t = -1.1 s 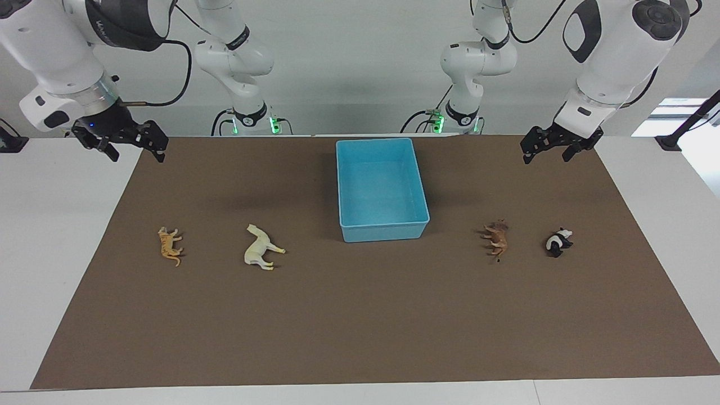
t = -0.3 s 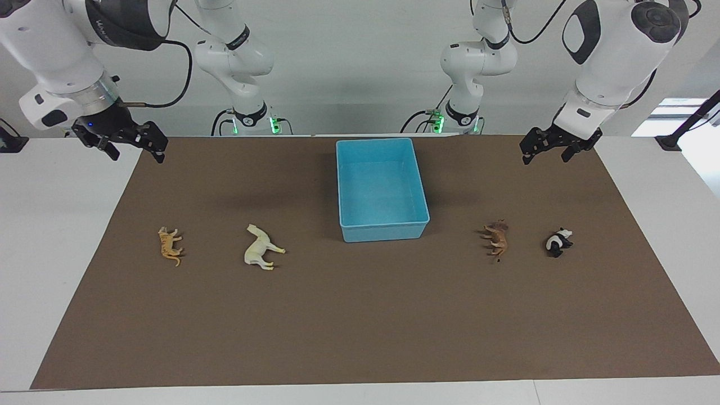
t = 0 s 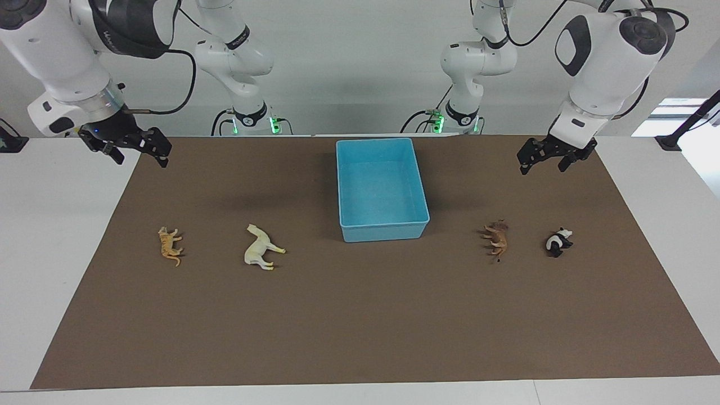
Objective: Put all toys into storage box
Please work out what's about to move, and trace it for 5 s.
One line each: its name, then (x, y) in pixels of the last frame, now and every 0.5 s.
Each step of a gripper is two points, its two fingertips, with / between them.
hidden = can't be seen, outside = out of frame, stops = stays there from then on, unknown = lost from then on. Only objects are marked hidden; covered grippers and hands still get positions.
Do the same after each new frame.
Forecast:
orange toy tiger: (170, 245) (170, 245) (170, 245) (170, 245) (169, 246) (164, 247) (166, 251) (177, 233) (221, 202) (360, 183) (379, 193)
brown toy lion: (497, 240) (497, 240) (497, 240) (497, 240) (496, 241) (497, 234) (426, 195) (377, 192) (361, 199) stops
robot's left gripper: (525, 172)/(560, 169) (503, 208)/(533, 204) (496, 233)/(523, 227) (484, 239)/(511, 234) (483, 241)/(498, 238) (492, 235)/(501, 232) (421, 194)/(429, 189) (388, 183)/(409, 173) (498, 202)/(526, 194) (545, 215)/(578, 212) (553, 222)/(585, 222)
robot's right gripper: (122, 162)/(163, 165) (141, 191)/(177, 190) (145, 221)/(179, 217) (150, 240)/(184, 234) (149, 247)/(181, 239) (156, 247)/(176, 242) (157, 249)/(178, 244) (135, 234)/(159, 227) (213, 197)/(238, 194) (356, 182)/(376, 179) (364, 190)/(391, 188)

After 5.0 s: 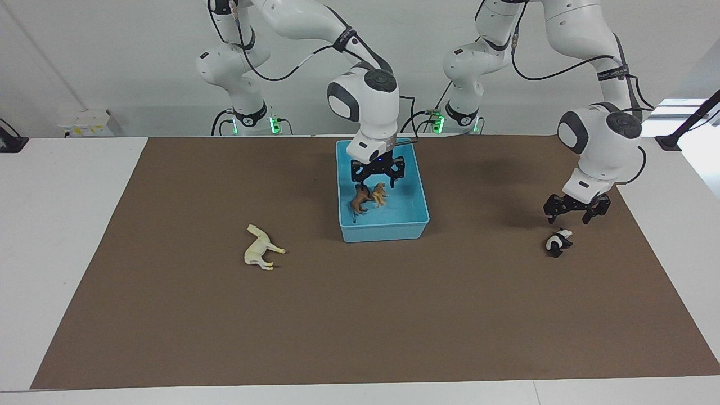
orange toy tiger: (379, 194) (384, 190) (386, 189) (386, 189) (386, 189) (385, 189) (387, 185) (389, 181) stops
cream toy horse: (261, 247) (261, 247) (261, 247) (261, 248) (260, 250) (261, 251) (265, 242) (334, 206) (385, 185) stops
black and white toy panda: (558, 242) (558, 242) (558, 242) (561, 244) (527, 227) (426, 199) (386, 198) (383, 204) stops
robot's left gripper: (553, 222)/(586, 221) (545, 232)/(576, 232) (546, 235)/(572, 235) (552, 238)/(562, 238) (511, 218)/(522, 216) (393, 185)/(403, 181) (389, 185)/(412, 174) (480, 161)/(511, 152) (506, 157)/(540, 151) (516, 162)/(551, 158) (520, 159)/(556, 155)
robot's right gripper: (365, 191)/(391, 189) (317, 201)/(351, 202) (235, 236)/(268, 242) (221, 243)/(251, 252) (244, 249)/(272, 257) (247, 253)/(269, 259) (252, 250)/(264, 253) (328, 208)/(342, 210) (370, 184)/(390, 184) (348, 183)/(380, 186) (235, 213)/(273, 211)

